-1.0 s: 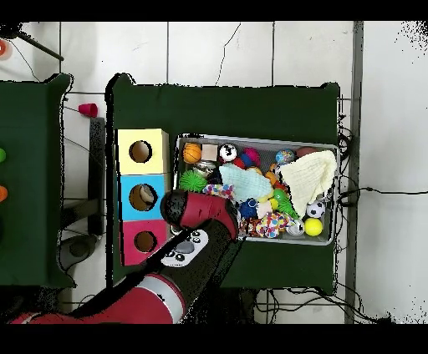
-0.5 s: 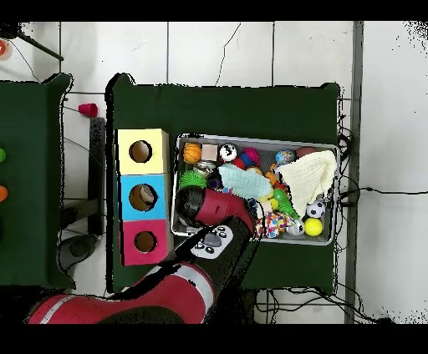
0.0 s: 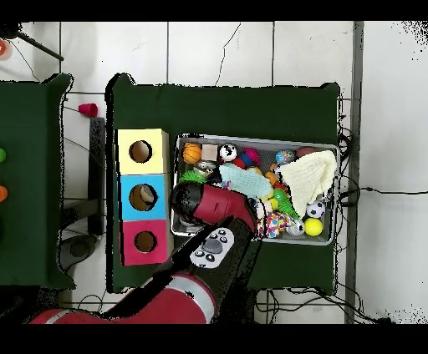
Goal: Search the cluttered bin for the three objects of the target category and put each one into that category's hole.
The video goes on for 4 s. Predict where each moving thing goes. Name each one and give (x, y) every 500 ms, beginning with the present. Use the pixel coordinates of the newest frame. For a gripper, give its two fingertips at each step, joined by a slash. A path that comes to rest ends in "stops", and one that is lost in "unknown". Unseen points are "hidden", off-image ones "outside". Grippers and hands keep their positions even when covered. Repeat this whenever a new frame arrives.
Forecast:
gripper: (222, 217)/(222, 217) (224, 216)/(224, 216) (227, 207)/(228, 210) (230, 173)/(235, 186) (229, 157)/(235, 171) (226, 170)/(230, 183) (223, 195)/(226, 208) (229, 198)/(233, 210) (232, 201)/(232, 201)

